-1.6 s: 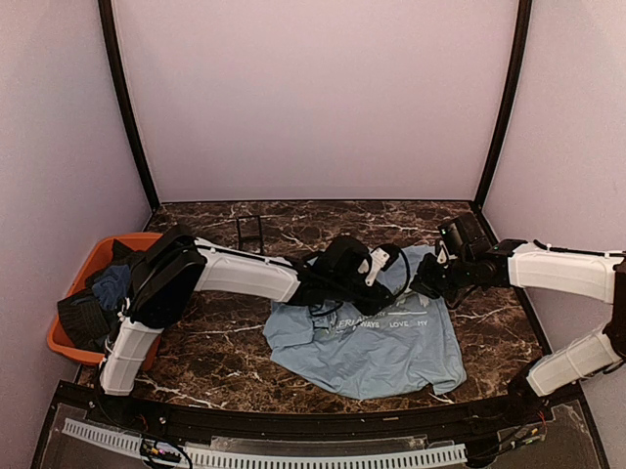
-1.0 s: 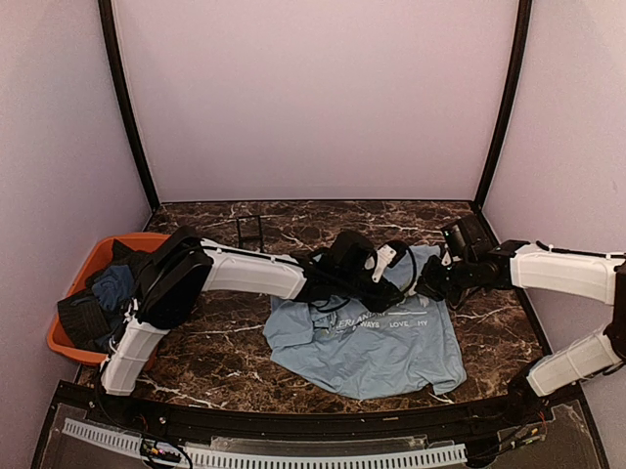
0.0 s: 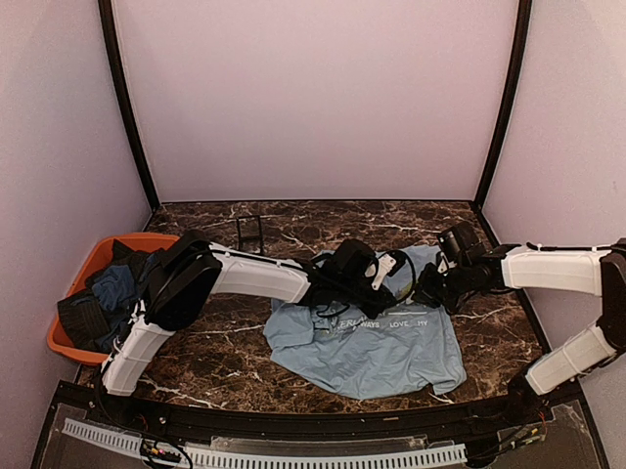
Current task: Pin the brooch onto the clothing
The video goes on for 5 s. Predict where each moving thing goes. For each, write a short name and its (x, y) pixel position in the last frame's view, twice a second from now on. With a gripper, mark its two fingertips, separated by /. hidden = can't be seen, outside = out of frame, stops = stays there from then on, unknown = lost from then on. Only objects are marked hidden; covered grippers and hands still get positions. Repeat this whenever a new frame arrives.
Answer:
robot's left gripper: (394, 303)/(395, 303) (397, 303)/(398, 304) (398, 304)/(399, 304) (398, 304)/(399, 304) (397, 305)/(398, 306) (396, 305)/(398, 308) (386, 311)/(391, 316) (386, 313)/(389, 316) (390, 300)/(397, 307) (397, 290)/(405, 297) (392, 302)/(398, 307)

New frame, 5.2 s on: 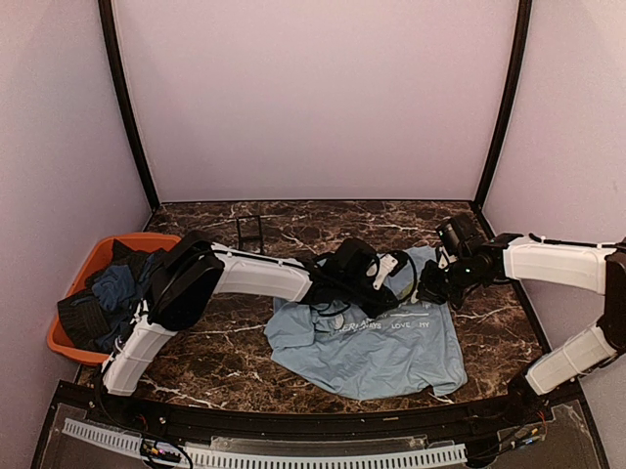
robot's left gripper: (394, 302)/(397, 305) (399, 300)/(400, 301) (401, 301)/(402, 302) (401, 302)/(402, 302) (399, 304)/(399, 305) (391, 308)/(391, 308) (391, 307)/(391, 307) (392, 305)/(392, 306) (389, 302)/(389, 302) stops
robot's right gripper: (419, 295)/(419, 295) (417, 296)/(418, 296) (415, 295)/(416, 295) (411, 297)/(411, 298) (405, 300)/(406, 300) (402, 304)/(403, 304) (399, 306)/(400, 306) (398, 306)/(399, 306) (393, 308)/(394, 308) (392, 310)/(392, 310) (405, 295)/(405, 295)

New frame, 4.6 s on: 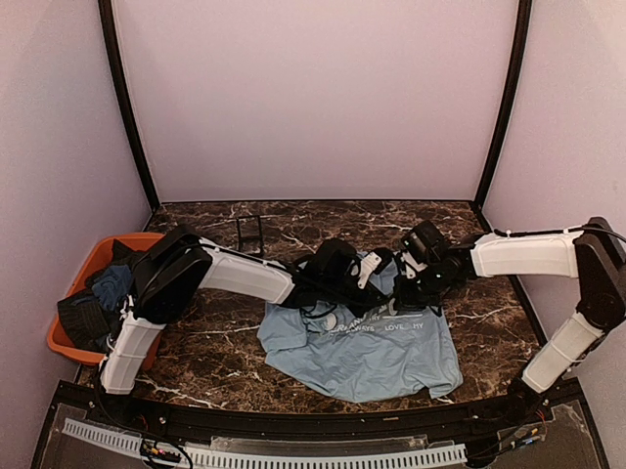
light blue T-shirt: (366, 331) (366, 331) (366, 331) (366, 331) (366, 331) (366, 331) (362, 332) (358, 332) (352, 333) (345, 337) (340, 340)
round white brooch: (392, 308) (394, 305) (395, 301) (395, 301) hidden hidden hidden (380, 311) (375, 312) (369, 317) (365, 320)
round white brooch: (329, 321) (329, 321) (329, 321) (329, 321) (329, 321) (329, 321) (326, 322) (322, 323) (316, 324) (308, 328) (303, 331)
robot's left gripper: (385, 300)/(385, 300) (385, 299)/(386, 300) (386, 300)/(386, 300) (386, 299)/(387, 300) (387, 298)/(387, 299) (386, 298)/(386, 299) (382, 301)/(382, 302) (378, 303)/(379, 303) (374, 302)/(374, 303) (367, 301)/(373, 306) (359, 296)/(370, 308)
robot's right gripper: (396, 306)/(397, 306) (406, 294)/(407, 294) (402, 290)/(403, 290) (400, 294)/(401, 294) (397, 297)/(398, 297) (391, 297)/(391, 298) (388, 305)/(388, 305) (382, 306)/(383, 306) (377, 306)/(378, 306) (375, 310)/(375, 310) (367, 317)/(368, 316)

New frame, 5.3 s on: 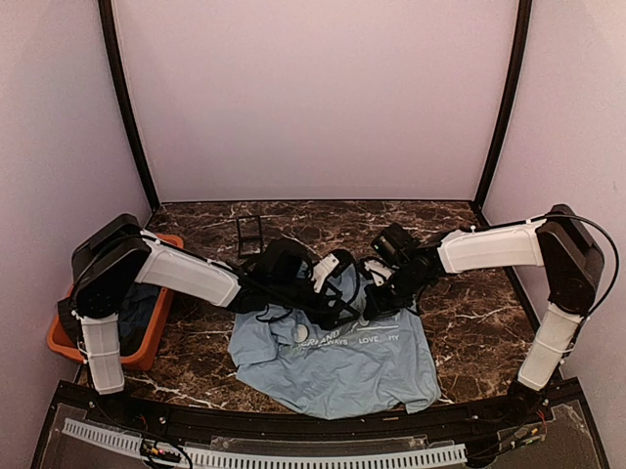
round white brooch: (363, 320) (363, 320) (363, 321) (363, 322) (362, 322) (360, 322) (358, 323) (369, 314) (379, 305) stops
robot's left gripper: (341, 296)/(358, 316) (342, 296)/(356, 314) (341, 309)/(353, 328) (343, 320)/(344, 322) (348, 321)/(348, 321) (345, 312)/(345, 313) (348, 309)/(348, 309) (347, 309)/(347, 310) (350, 310)/(350, 310) stops
robot's right gripper: (366, 317)/(367, 317) (366, 317)/(367, 317) (366, 317)/(367, 317) (366, 318)/(366, 318) (365, 318)/(365, 318) (363, 320)/(364, 320) (361, 322)/(362, 322) (382, 296)/(382, 296) (383, 303)/(384, 303) (379, 297)/(380, 297) (379, 298)/(379, 298)

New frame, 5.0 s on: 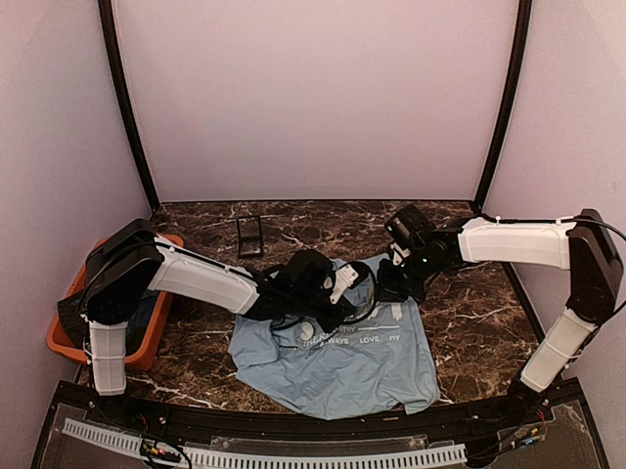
round white brooch: (377, 303) (373, 307) (369, 311) hidden hidden hidden (355, 327) (353, 329) stops
robot's right gripper: (379, 298)/(379, 298) (375, 302)/(376, 302) (371, 308)/(372, 308) (366, 319)/(366, 319) (359, 317)/(359, 317) (358, 322)/(359, 322) (357, 324)/(358, 324) (354, 326)/(355, 326) stops

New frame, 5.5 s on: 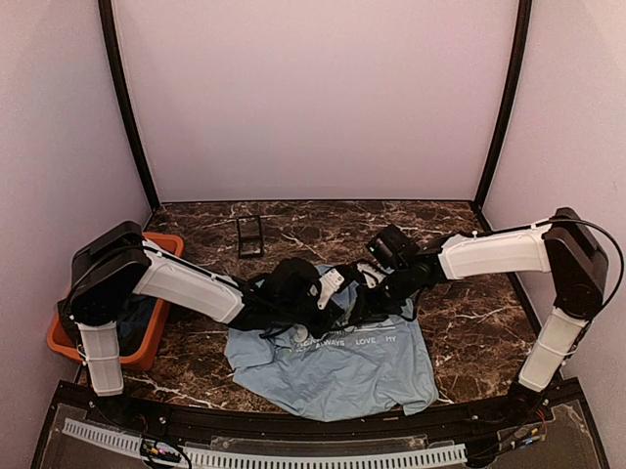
round white brooch: (349, 327) (348, 326) (348, 324) (351, 320) (361, 310) (367, 304) (370, 304) (373, 300) (377, 303) stops
robot's left gripper: (343, 313)/(343, 313) (340, 314)/(341, 315) (337, 309)/(337, 310) (343, 307)/(343, 308) (344, 303)/(344, 303) (343, 303)/(344, 303) (344, 302)/(344, 303) (343, 302)/(343, 303) (352, 297)/(353, 298) (348, 294)/(348, 295) (350, 299)/(351, 300)
robot's right gripper: (350, 323)/(350, 323) (346, 326)/(346, 326) (349, 327)/(350, 327) (353, 319)/(353, 319) (360, 314)/(361, 314) (374, 298)/(374, 298) (370, 307)/(371, 307) (378, 299)/(379, 300) (377, 306)/(378, 306) (385, 301)/(386, 301) (380, 300)/(381, 301)

